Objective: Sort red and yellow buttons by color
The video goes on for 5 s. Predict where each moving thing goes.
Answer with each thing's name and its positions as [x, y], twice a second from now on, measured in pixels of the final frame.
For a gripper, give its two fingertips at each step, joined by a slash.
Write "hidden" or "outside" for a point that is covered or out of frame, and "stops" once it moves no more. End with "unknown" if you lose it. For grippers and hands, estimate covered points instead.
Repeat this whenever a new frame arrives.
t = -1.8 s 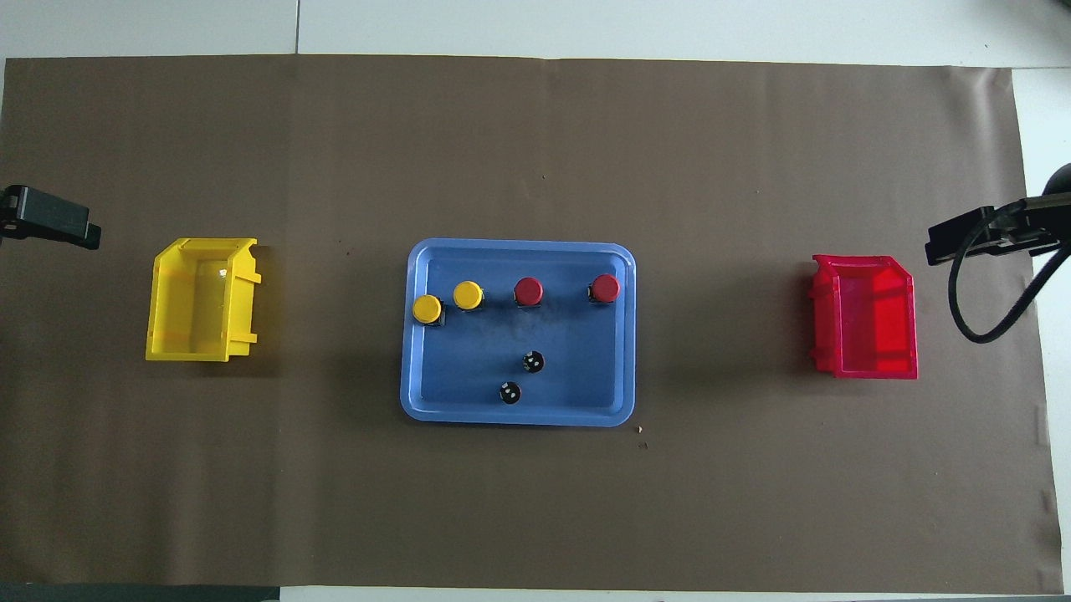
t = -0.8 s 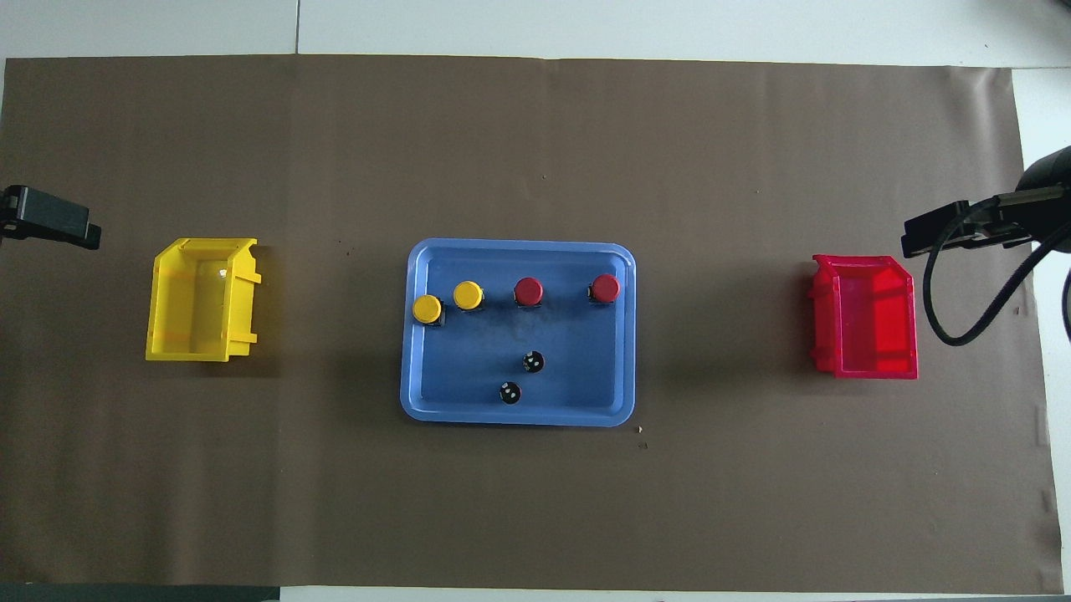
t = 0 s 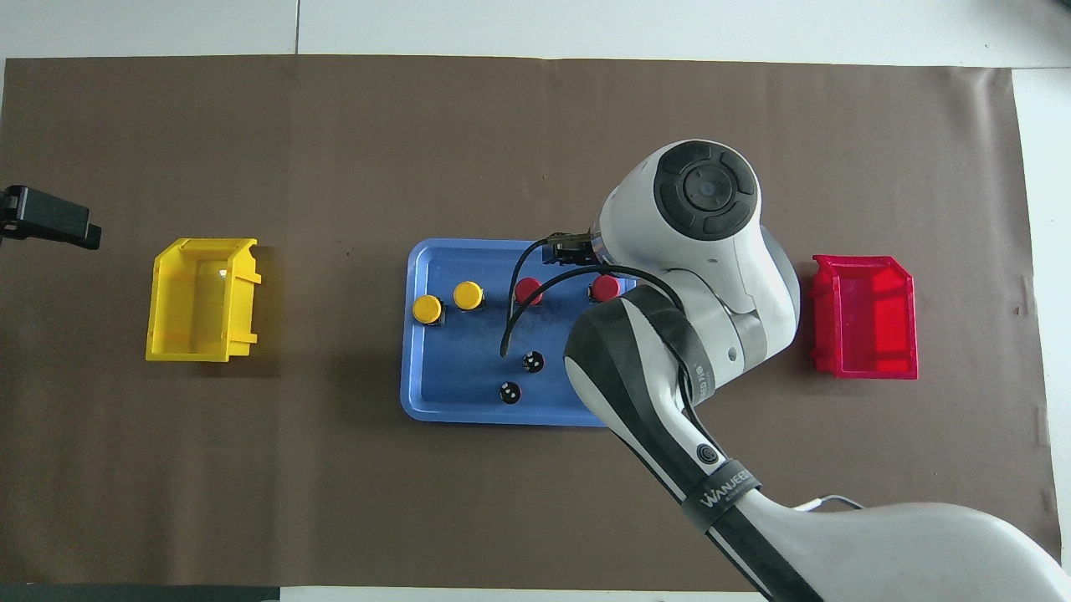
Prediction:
red push button: [604, 288] hidden hidden hidden hidden [834, 273] [874, 303] [864, 325] [859, 337] stops
yellow push button: [428, 309] [428, 309] [428, 309] [428, 309] [428, 309] [428, 309] [428, 309] [427, 309] [381, 302] [208, 276] [176, 298]
robot's left gripper: [88, 237]/outside [88, 237]/outside [89, 237]/outside [88, 237]/outside [239, 232]/[172, 240] [393, 290]/[341, 297] [449, 306]/[401, 312] [441, 305]/[408, 310] [416, 298]/[387, 302] [205, 263]/[173, 266] [160, 285]/[129, 291]
robot's right gripper: [633, 254]/[566, 255] [628, 277]/[571, 278] [634, 283]/[581, 286] [621, 285]/[595, 286] [704, 247]/[673, 250] [901, 267]/[870, 273] [907, 296]/[879, 303] [896, 315]/[869, 322] [878, 330]/[852, 336] [883, 333]/[851, 342] [916, 302]/[870, 318]

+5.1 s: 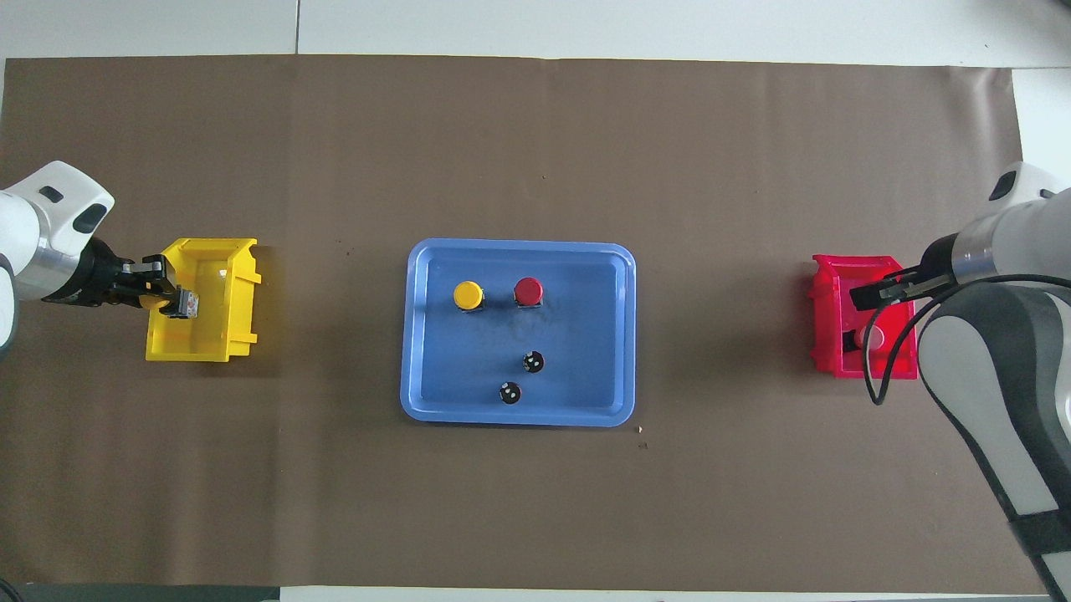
red push button: [529, 293] [529, 293] hidden hidden hidden hidden [832, 270] [866, 286] [863, 295] stops
yellow push button: [174, 303] [196, 316] [196, 316] [196, 316] [196, 316] [196, 316] hidden hidden [196, 316] hidden [196, 316]
yellow push button: [469, 296] [469, 296] [469, 296] [469, 296] [469, 296] [469, 296] [469, 296] [469, 296] [469, 296] [459, 290] [303, 232]
robot's left gripper: [168, 291]/[138, 297] [198, 308]/[171, 314] [205, 306]/[162, 314] [164, 271]/[96, 282] [56, 264]/outside [95, 240]/[4, 241] [397, 257]/[329, 262] [468, 287]/[405, 290] [487, 290]/[430, 295] [473, 289]/[447, 294] [337, 231]/[307, 236]
robot's right gripper: [905, 280]/[855, 296] [602, 267]/[546, 272] [555, 268]/[508, 270] [546, 284]/[500, 287] [543, 288]/[508, 290] [604, 243]/[574, 244] [883, 255]/[855, 263] [906, 275]/[880, 284] [890, 288]/[866, 296] [882, 291]/[857, 299] [901, 282]/[849, 299]

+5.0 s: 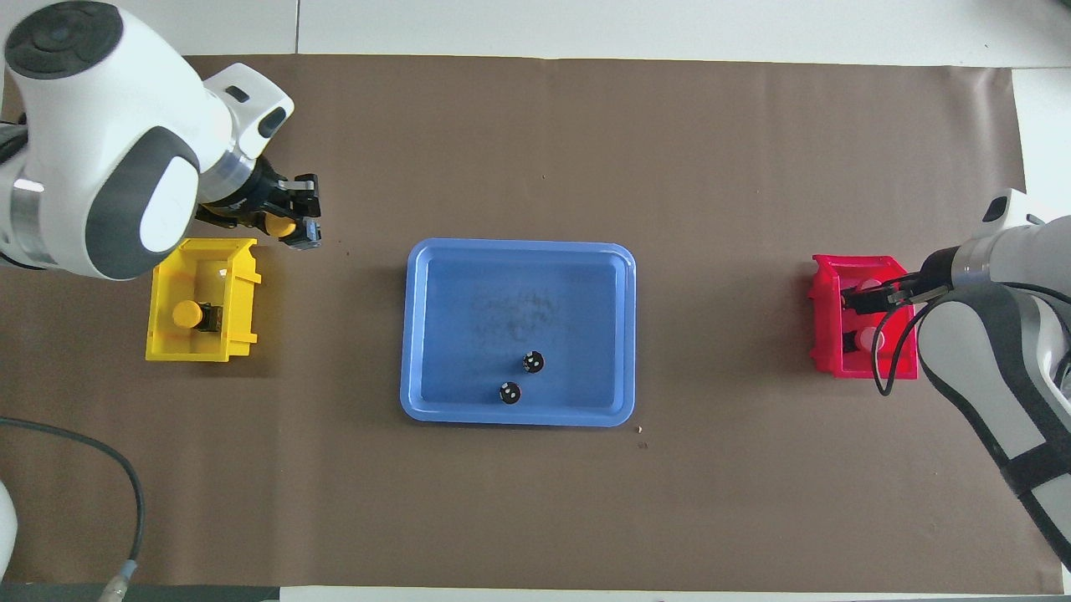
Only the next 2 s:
yellow push button: [291, 227] [179, 234] [187, 261] [198, 271] [199, 273]
robot's left gripper: [321, 227]/[291, 231] [182, 228]/[152, 228] [185, 256]/[156, 255] [200, 267]/[173, 265] [208, 266]/[174, 264]
robot's right gripper: [903, 281]/[850, 299] [992, 259]/[920, 275] outside/[1001, 267] [1068, 251]/[968, 267] [1069, 258]/[970, 273]

